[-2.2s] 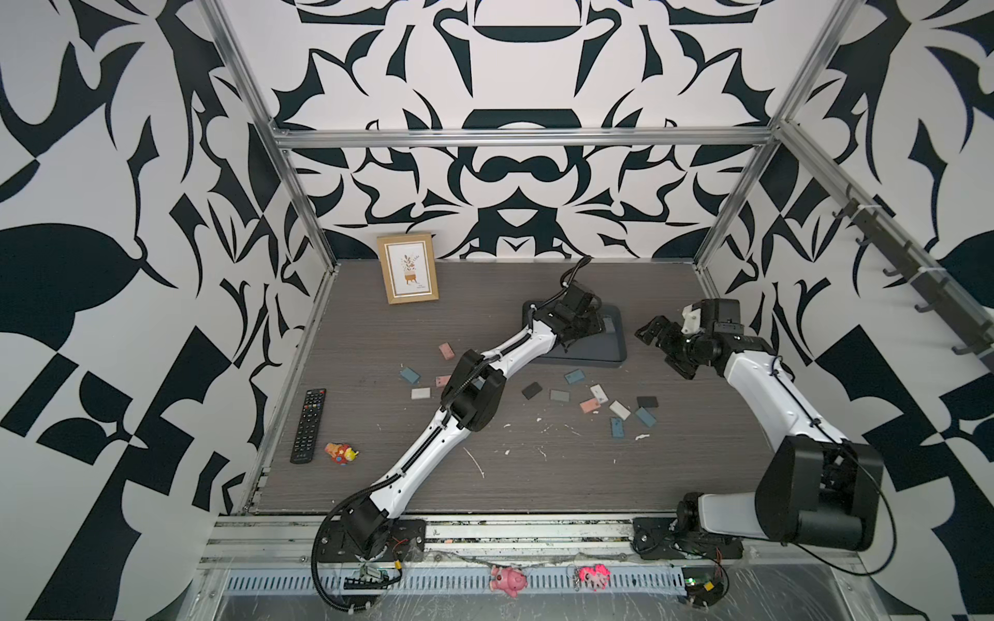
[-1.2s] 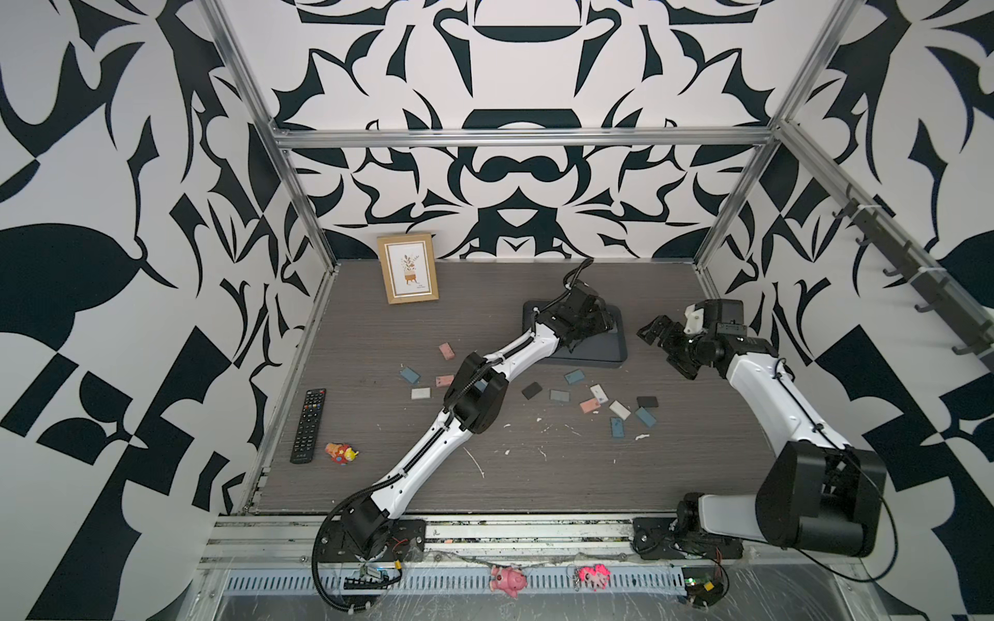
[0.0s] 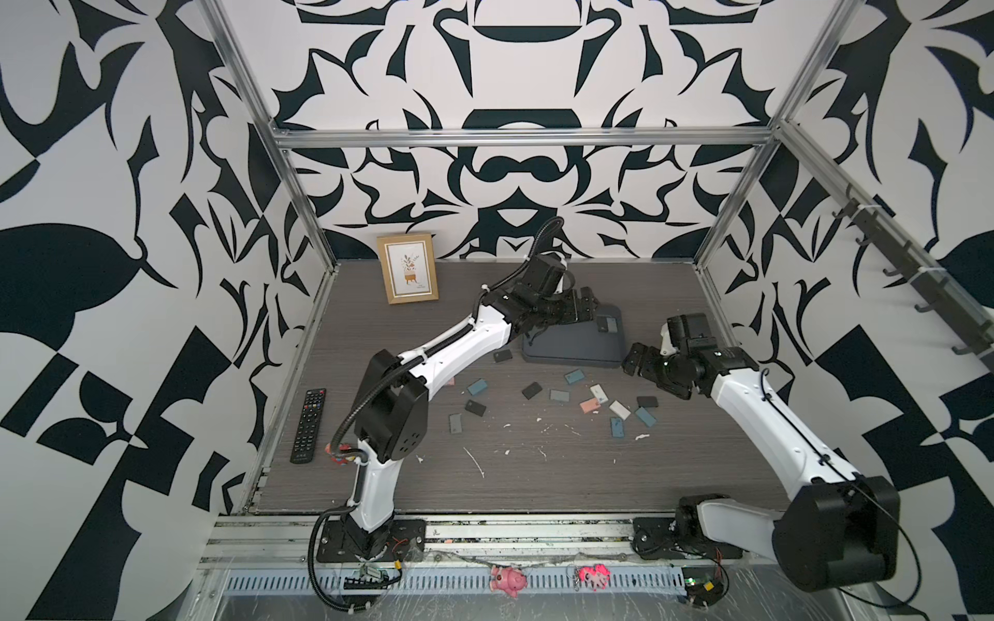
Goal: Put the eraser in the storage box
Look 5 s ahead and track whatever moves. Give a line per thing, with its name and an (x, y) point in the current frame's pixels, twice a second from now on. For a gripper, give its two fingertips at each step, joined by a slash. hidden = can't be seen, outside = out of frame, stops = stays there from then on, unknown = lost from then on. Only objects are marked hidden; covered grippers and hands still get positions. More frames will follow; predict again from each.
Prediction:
robot's left gripper: (564, 312)/(600, 306) (538, 379)/(574, 375) (542, 383)/(578, 379) (545, 384)/(580, 379) (546, 385)/(581, 380) (547, 386)/(582, 381) (546, 387)/(581, 382) (550, 385)/(585, 381) stops
robot's right gripper: (625, 364)/(662, 382) (628, 402)/(667, 419) (619, 404)/(655, 421) (617, 398)/(653, 414) (629, 397)/(664, 415) (626, 395)/(659, 417) (621, 375)/(652, 395) (623, 383)/(655, 399) (633, 397)/(657, 406) (631, 400)/(651, 407) (630, 397)/(647, 402)

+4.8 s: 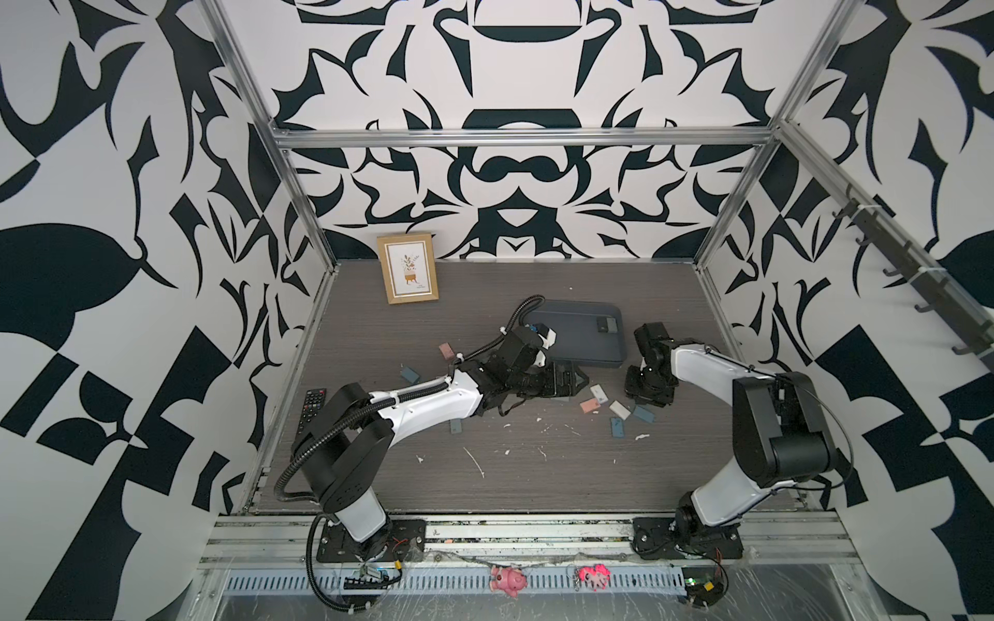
black eraser: (643, 397) (641, 396) (638, 393) (633, 376) (598, 326) stops
robot's left gripper: (555, 385)/(588, 381) (555, 385)/(588, 381) (555, 385)/(588, 381) (548, 380)/(581, 376) (529, 353)/(562, 347) (524, 347)/(556, 339) stops
robot's right gripper: (631, 397)/(647, 402) (630, 397)/(648, 401) (631, 396)/(641, 398) (631, 376)/(640, 377) (593, 326)/(601, 327) (578, 321)/(585, 322) (582, 320)/(589, 320) (586, 320)/(593, 320) stops

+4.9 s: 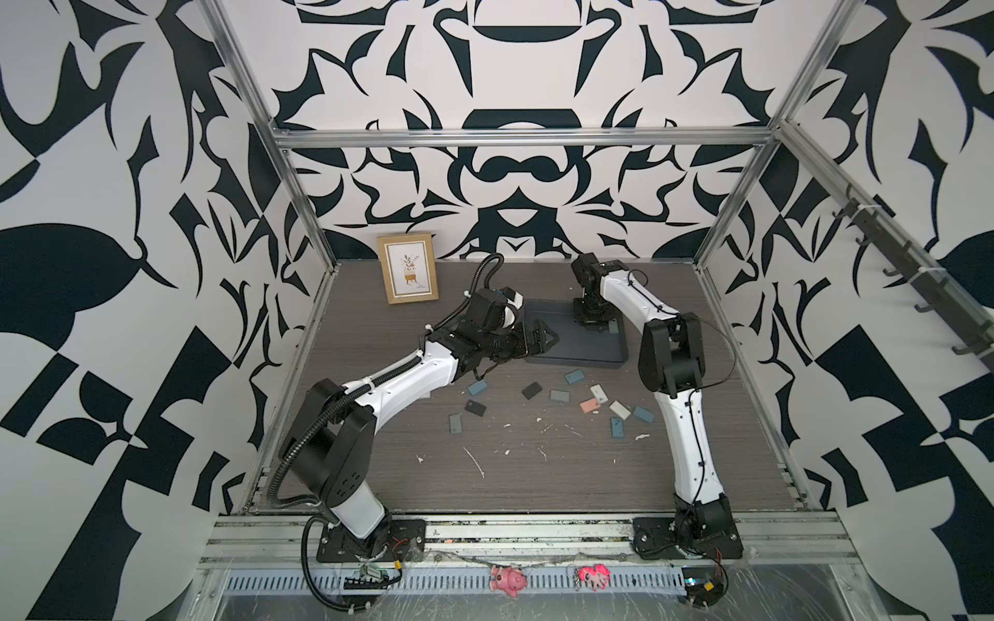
robot's left gripper: (526, 347)/(557, 338) (526, 347)/(557, 338) (526, 347)/(557, 338) (525, 347)/(557, 338) (502, 340)/(538, 337) (476, 338)/(513, 338) (482, 350)/(515, 358) (486, 349)/(512, 359) stops
robot's right gripper: (586, 324)/(597, 324) (585, 324)/(598, 324) (585, 321)/(599, 321) (588, 308)/(604, 309) (589, 311)/(621, 313) (573, 345)/(611, 348) (571, 369)/(608, 375) stops

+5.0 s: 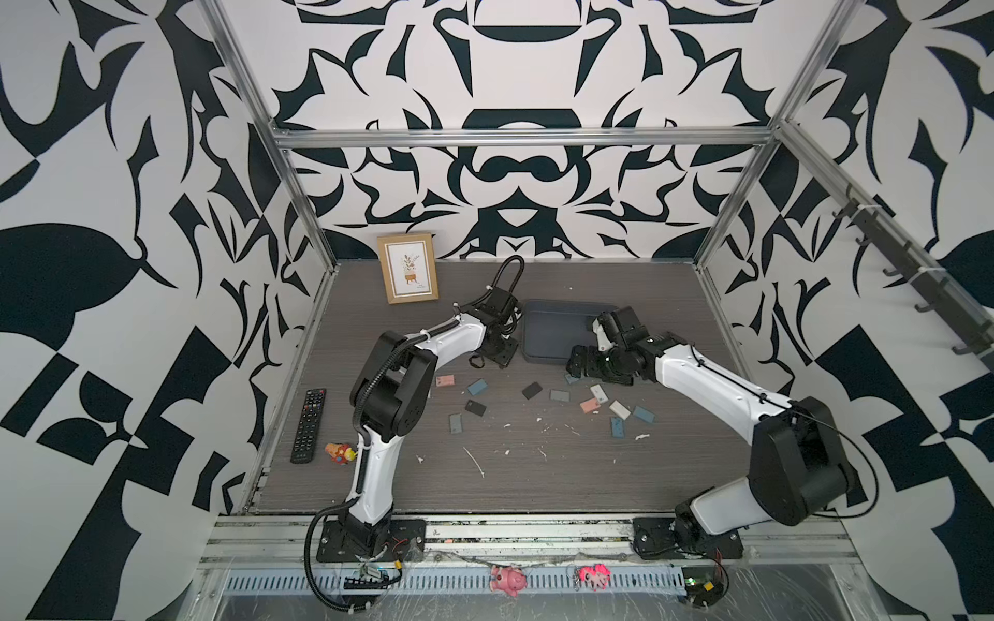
black eraser: (502, 356) (502, 356) (502, 356) (503, 359) (503, 359) (504, 352) (522, 330) (553, 315) (574, 322) stops
robot's left gripper: (492, 348)/(509, 357) (484, 340)/(502, 347) (495, 349)/(512, 357) (494, 353)/(509, 360) (497, 354)/(505, 358) (497, 356)/(506, 358) (515, 327)/(524, 329) (561, 302)/(570, 304) (573, 316)/(582, 316) stops
robot's right gripper: (567, 368)/(602, 375) (567, 370)/(603, 376) (567, 371)/(602, 378) (567, 373)/(602, 380) (567, 373)/(602, 380) (572, 368)/(607, 376) (607, 348)/(640, 364) (629, 336)/(660, 357) (634, 331)/(663, 353) stops

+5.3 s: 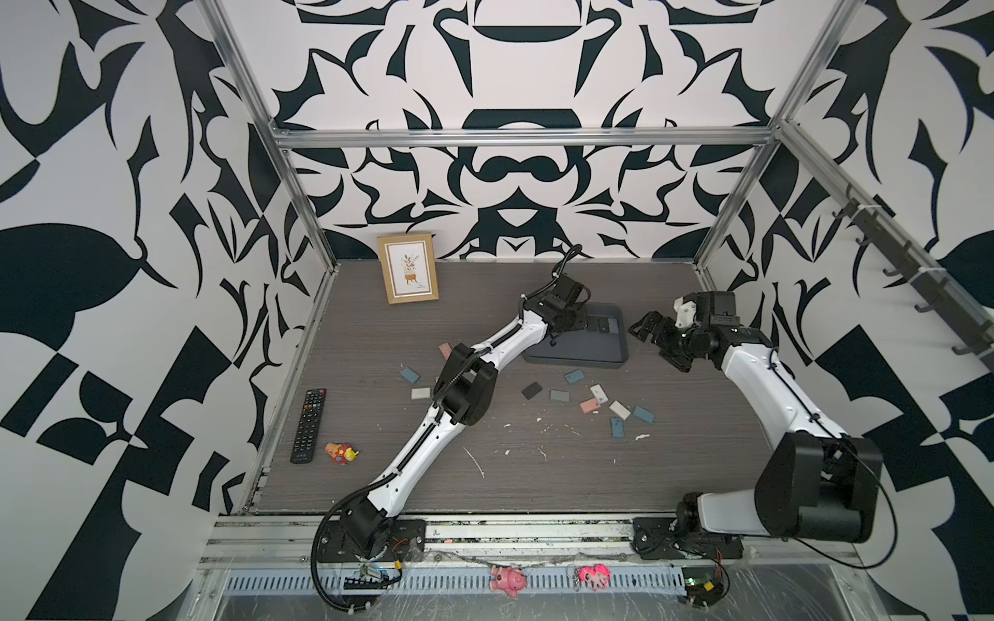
robot's left gripper: (574, 318)/(582, 317) (572, 319)/(584, 317) (575, 318)/(588, 315) (576, 319)/(591, 315) (569, 314)/(595, 308) (547, 301)/(582, 295) (494, 339)/(529, 331) (496, 370)/(527, 356) (503, 370)/(531, 354) stops
robot's right gripper: (630, 330)/(658, 352) (630, 331)/(658, 353) (630, 330)/(658, 353) (630, 330)/(657, 353) (626, 336)/(656, 357) (605, 354)/(641, 366) (597, 379)/(635, 386) (591, 392)/(620, 395) (590, 396)/(612, 396) stops

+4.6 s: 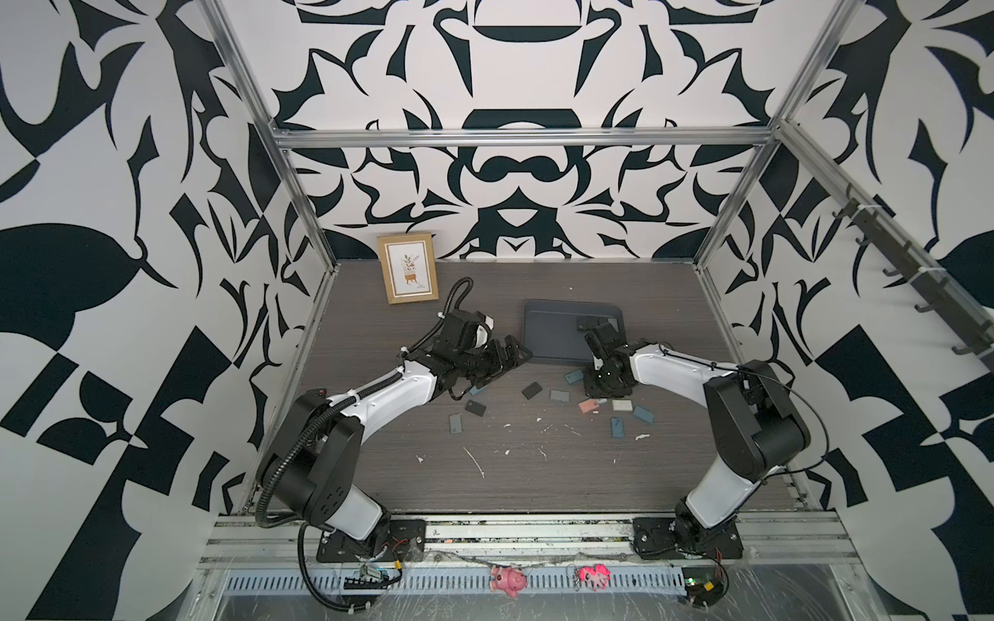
white eraser: (598, 394) (598, 394) (595, 369) (578, 335) (563, 325) (565, 322) stops
robot's right gripper: (591, 392)/(604, 392) (596, 394)/(605, 394) (591, 367)/(600, 368) (573, 331)/(580, 331) (557, 319)/(564, 320) (562, 319)/(569, 320) (565, 316)/(575, 317) (566, 317)/(575, 318) (566, 319)/(576, 320) (565, 319)/(578, 321) (562, 312)/(578, 313)

